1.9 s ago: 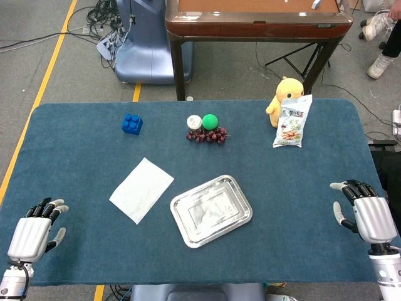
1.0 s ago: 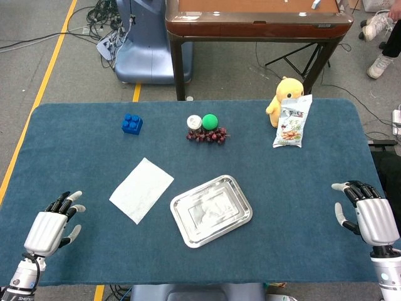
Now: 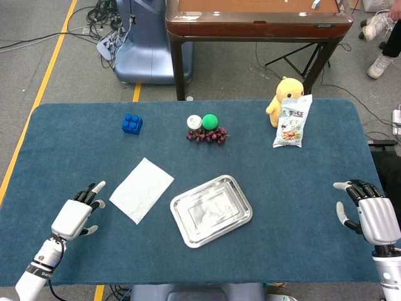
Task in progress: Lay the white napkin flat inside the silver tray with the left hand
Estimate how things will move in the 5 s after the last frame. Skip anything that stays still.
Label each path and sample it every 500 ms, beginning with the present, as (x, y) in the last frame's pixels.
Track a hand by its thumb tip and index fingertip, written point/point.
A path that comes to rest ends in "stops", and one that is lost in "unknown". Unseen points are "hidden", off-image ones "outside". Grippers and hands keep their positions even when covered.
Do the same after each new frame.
left robot hand: (97, 227)/(103, 206) (104, 224)/(110, 206) (111, 221)/(117, 203) (115, 216)/(120, 202) (117, 214)/(121, 201) (117, 213)/(120, 201) (119, 213)/(122, 201) (121, 213)/(124, 201) (123, 211)/(125, 201) (123, 209)/(125, 201) (123, 208)/(124, 202)

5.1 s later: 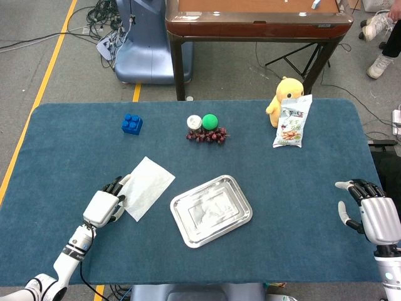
white napkin: (143, 189) (146, 187) (163, 200) (168, 205) (173, 205) (177, 218) (178, 218) (181, 218) (185, 216) (189, 216) (195, 216)
left robot hand: (123, 208)/(124, 202) (126, 206)/(127, 202) (138, 211)/(139, 207) (141, 214)/(142, 210) (148, 216)/(149, 213) (150, 221)/(150, 217) (151, 219)/(152, 216) (154, 222)/(155, 218) (157, 222)/(158, 218) (160, 224)/(161, 220) (166, 226)/(167, 222)
right robot hand: (341, 202)/(336, 184) (341, 202)/(336, 184) (341, 202)/(336, 184) (345, 202)/(339, 184) (350, 202)/(345, 184) (353, 202)/(348, 184) (357, 201)/(352, 182) (363, 205)/(357, 186) (372, 206)/(367, 186) (378, 208)/(373, 187) (384, 209)/(379, 189)

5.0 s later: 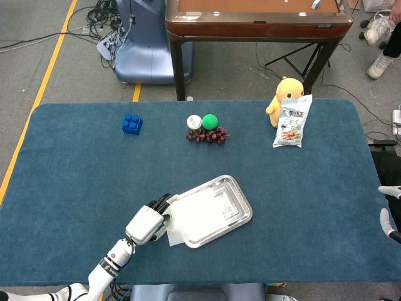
white napkin: (195, 216) (200, 216) (203, 213) (206, 213) stops
left robot hand: (166, 226)/(167, 222) (172, 226)/(175, 222) (175, 224)/(177, 219) (177, 224)/(180, 218) (179, 225)/(185, 214) (179, 226)/(187, 213) (172, 224)/(185, 209) (175, 224)/(190, 216) (177, 227)/(190, 220) (180, 229)/(191, 223) (182, 230)/(193, 224)
right robot hand: (384, 209)/(379, 189) (389, 210)/(384, 189) (393, 210)/(389, 189) (395, 210)/(391, 189) (397, 209)/(392, 188) (397, 209)/(393, 188) (397, 209)/(392, 188) (397, 209)/(393, 188) stops

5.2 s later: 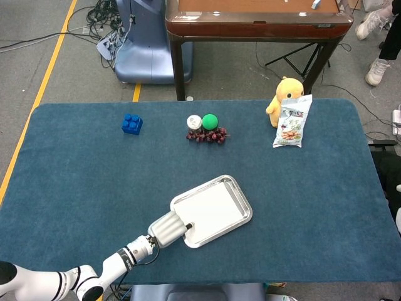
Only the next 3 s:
left robot hand: (184, 231)/(194, 224) (185, 231)/(195, 224) (187, 230)/(198, 223) (182, 227)/(194, 218) (163, 221)/(177, 207) (135, 215)/(150, 193) (88, 212)/(99, 189)
right robot hand: (400, 209)/(397, 187) (400, 209)/(397, 187) (400, 209)/(397, 187) (399, 209)/(395, 187) (392, 208)/(388, 187) (380, 208)/(375, 187) (364, 208)/(358, 188)

